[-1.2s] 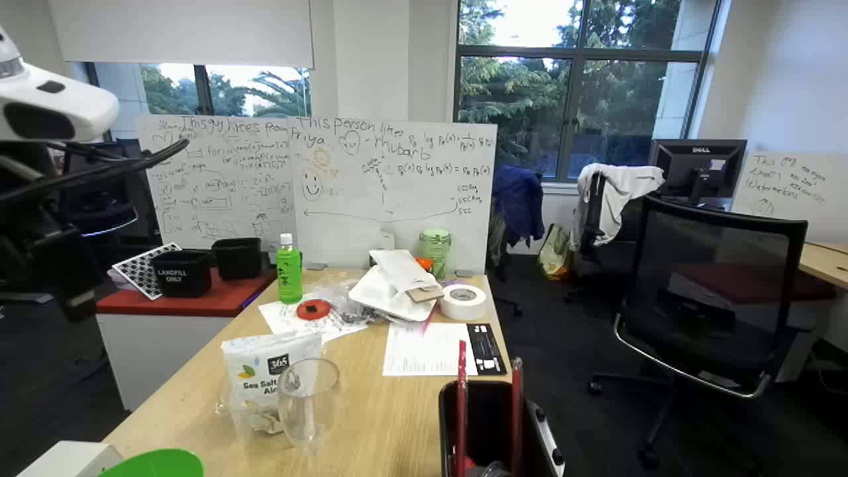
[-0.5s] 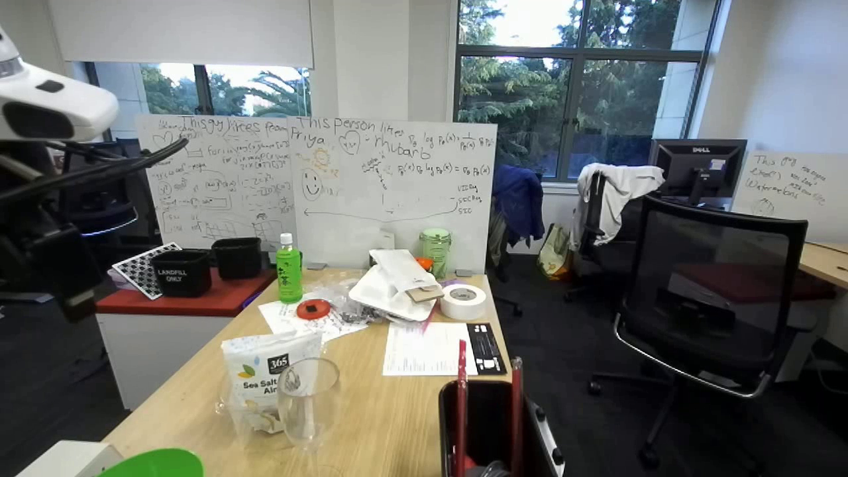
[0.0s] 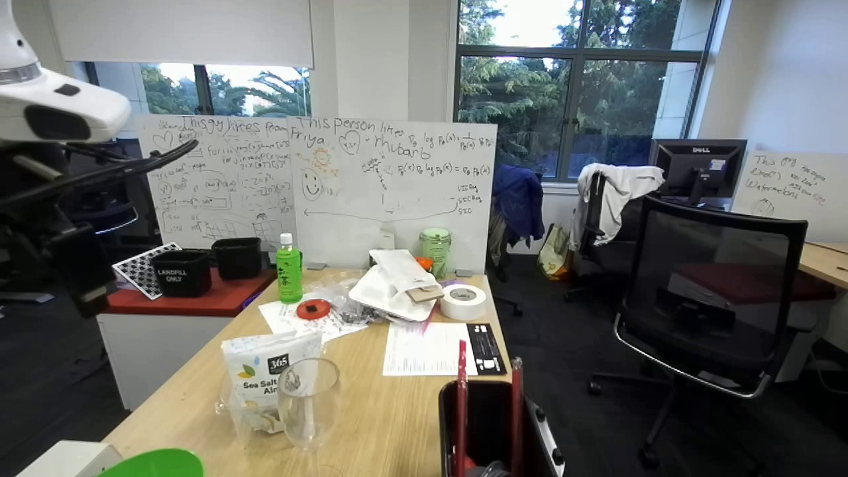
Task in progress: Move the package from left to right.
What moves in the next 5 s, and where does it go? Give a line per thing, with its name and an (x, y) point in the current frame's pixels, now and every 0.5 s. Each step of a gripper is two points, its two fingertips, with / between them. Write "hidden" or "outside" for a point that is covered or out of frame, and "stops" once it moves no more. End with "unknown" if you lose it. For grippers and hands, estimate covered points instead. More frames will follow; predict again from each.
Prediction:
white almond snack package: (272, 382) (272, 382) (272, 382) (272, 382) (272, 382) (272, 382) (273, 384) (276, 383) (277, 371) (263, 320) (184, 309)
black robot gripper: (94, 315)/(110, 297) (160, 297)/(171, 283) (217, 306)/(223, 291) (250, 343)/(254, 325) (258, 355)/(262, 337) (267, 368)/(270, 348) (268, 376)/(270, 360) (270, 362)/(272, 357) (271, 347)/(273, 343) (257, 296)/(258, 293) (182, 284)/(185, 280)

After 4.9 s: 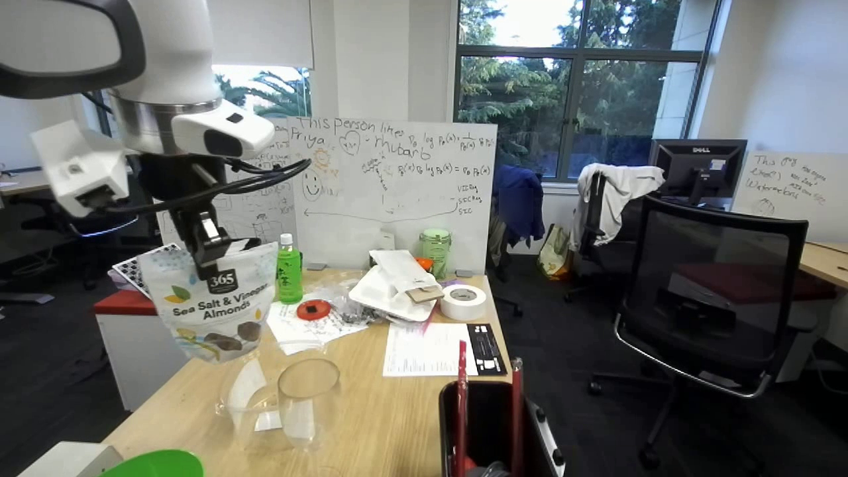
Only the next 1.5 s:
white almond snack package: (212, 299) (114, 340) (130, 472) hidden
black robot gripper: (208, 278)/(211, 274) (117, 299)/(121, 294) outside outside

